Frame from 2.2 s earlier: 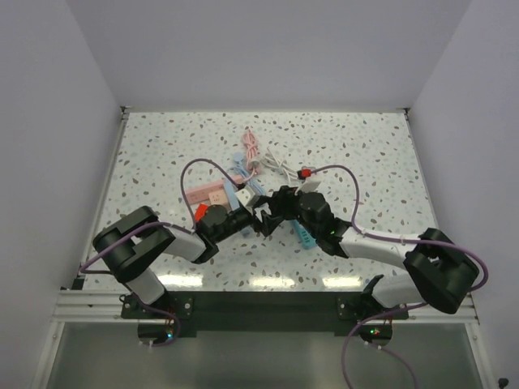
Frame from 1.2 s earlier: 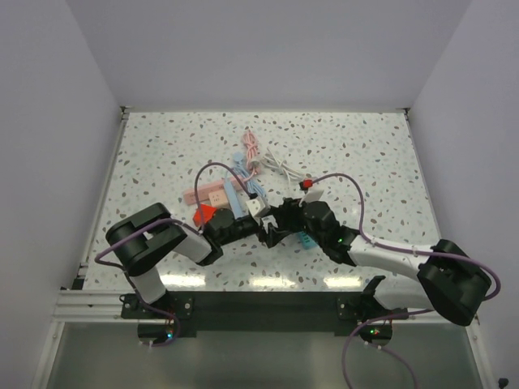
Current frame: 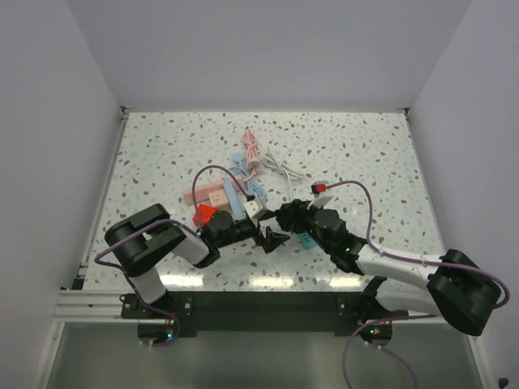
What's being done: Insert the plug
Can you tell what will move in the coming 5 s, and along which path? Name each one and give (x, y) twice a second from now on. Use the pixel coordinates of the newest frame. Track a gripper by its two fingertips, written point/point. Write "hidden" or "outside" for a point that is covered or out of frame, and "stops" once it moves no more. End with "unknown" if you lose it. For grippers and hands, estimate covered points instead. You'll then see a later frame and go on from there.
black cube adapter: (285, 216) (285, 212) (283, 211) (283, 210) (284, 213) (282, 215) (278, 221) (277, 222) (277, 221) (288, 195) (284, 194)
robot's left gripper: (277, 214)/(290, 235) (273, 215)/(286, 237) (278, 209)/(292, 228) (290, 217)/(293, 221) (292, 218)/(294, 222) (281, 222)/(283, 227) (277, 228)/(279, 232) (277, 225)/(279, 230) (271, 212)/(282, 231) (241, 201)/(264, 215) (221, 199)/(248, 203)
robot's right gripper: (276, 211)/(291, 209) (276, 204)/(291, 203) (274, 205)/(289, 203) (274, 203)/(288, 202) (277, 206)/(292, 204) (279, 217)/(299, 210) (275, 216)/(295, 209) (267, 223)/(282, 216) (271, 225)/(282, 219) (282, 196)/(294, 192) (278, 197)/(288, 193)

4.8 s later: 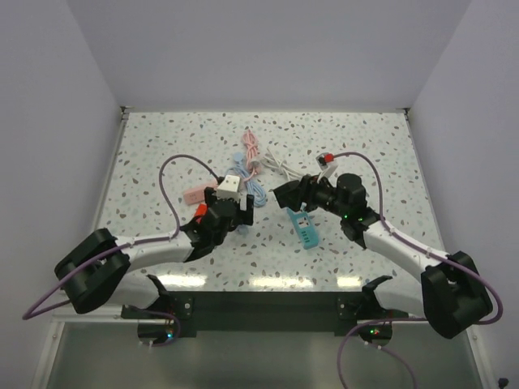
black cube adapter: (285, 194) (283, 194) (281, 195) (284, 201) (288, 208) (286, 213) (273, 222) (267, 223) stops
light blue power strip: (237, 207) (238, 207) (243, 208) (247, 210) (260, 211) stops
pink power strip: (213, 190) (213, 190) (215, 188) (229, 186) stops
robot's left gripper: (224, 198)/(251, 204) (228, 194)/(253, 198) (236, 203)/(255, 207) (251, 203)/(258, 205) (263, 205)/(280, 210) (243, 210)/(265, 216) (230, 211)/(253, 216) (229, 213)/(251, 218) (229, 214)/(251, 220) (231, 206)/(253, 212) (237, 207)/(258, 212)
robot's right gripper: (278, 197)/(289, 193) (277, 197)/(288, 193) (276, 198)/(287, 194) (277, 210)/(288, 205) (282, 211)/(294, 208) (282, 213)/(295, 209) (267, 225)/(280, 219) (260, 226)/(273, 219) stops

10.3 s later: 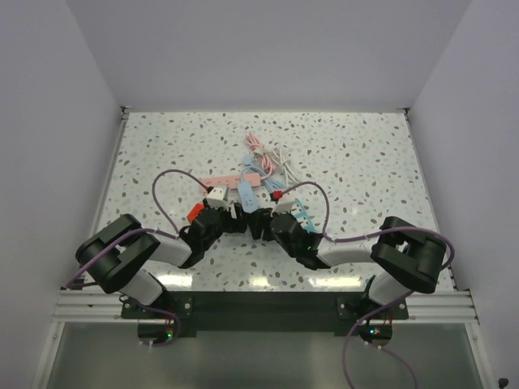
black cube adapter: (258, 223) (253, 220) (242, 215) (232, 209) hidden hidden (253, 219) hidden hidden hidden (235, 227)
light blue power strip: (251, 209) (247, 207) (240, 203) (229, 198) (226, 197) (236, 202) (247, 208) (245, 208) (243, 208) (240, 208) (235, 208)
pink power strip: (230, 182) (228, 179) (223, 174) (218, 167) (216, 165) (219, 166) (223, 169) stops
robot's left gripper: (230, 210)/(250, 214) (221, 205)/(242, 209) (201, 192)/(222, 192) (195, 196)/(216, 196) (193, 197)/(213, 198) (192, 198)/(214, 198) (191, 198)/(213, 198) (182, 197)/(207, 195) (175, 200)/(200, 195) stops
robot's right gripper: (250, 222)/(266, 218) (246, 221)/(263, 216) (237, 215)/(254, 211) (227, 209)/(244, 205) (223, 209)/(240, 204) (237, 214)/(254, 208) (247, 223)/(264, 217) (243, 230)/(265, 216) (209, 233)/(224, 213) (214, 219)/(231, 199) (199, 228)/(214, 207)

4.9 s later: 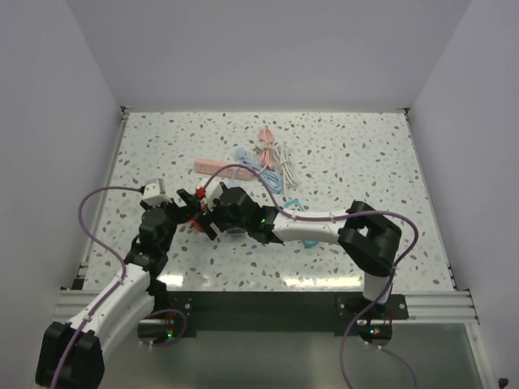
red cube adapter: (200, 220) (200, 220) (199, 220) (198, 220) (198, 220) (198, 220) (198, 220) (198, 220) (199, 220) (216, 213) (239, 206)
robot's left gripper: (173, 200)/(198, 194) (169, 199)/(194, 191) (163, 202)/(188, 193) (162, 202)/(187, 192) (160, 201)/(185, 191) (157, 199)/(182, 188) (148, 199)/(171, 185) (150, 196)/(174, 183) (151, 194)/(174, 182) (166, 191)/(188, 183) (204, 187)/(218, 193)
robot's right gripper: (199, 225)/(214, 204) (194, 224)/(208, 204) (193, 225)/(206, 207) (193, 225)/(203, 210) (191, 225)/(205, 207) (190, 222)/(205, 205) (190, 223)/(205, 205) (191, 226)/(206, 208) (193, 225)/(203, 211) (214, 226)/(224, 211) (241, 215)/(252, 198)

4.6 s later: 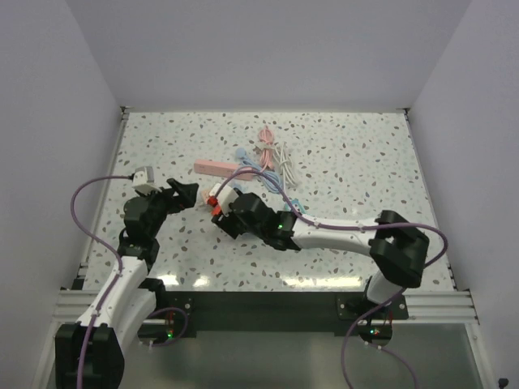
red cube adapter: (221, 211) (242, 204) (245, 201) (243, 203) (244, 205) (248, 208) (247, 209) (246, 206) (247, 198) (248, 195) (248, 193)
robot's left gripper: (174, 189)/(196, 184) (214, 190)/(225, 200) (230, 200)/(238, 212) (234, 199)/(239, 211) (242, 204)/(246, 212) (248, 204)/(252, 217) (245, 198)/(251, 213) (240, 202)/(249, 219) (244, 186)/(253, 206) (248, 187)/(256, 208) (245, 182)/(255, 205)
robot's right gripper: (222, 221)/(233, 206) (242, 214)/(254, 197) (245, 212)/(257, 194) (242, 217)/(252, 198) (244, 219)/(254, 200) (249, 224)/(268, 196) (267, 187)/(295, 172) (259, 193)/(279, 187) (249, 195)/(264, 193) (245, 194)/(257, 193) (244, 193)/(255, 193)

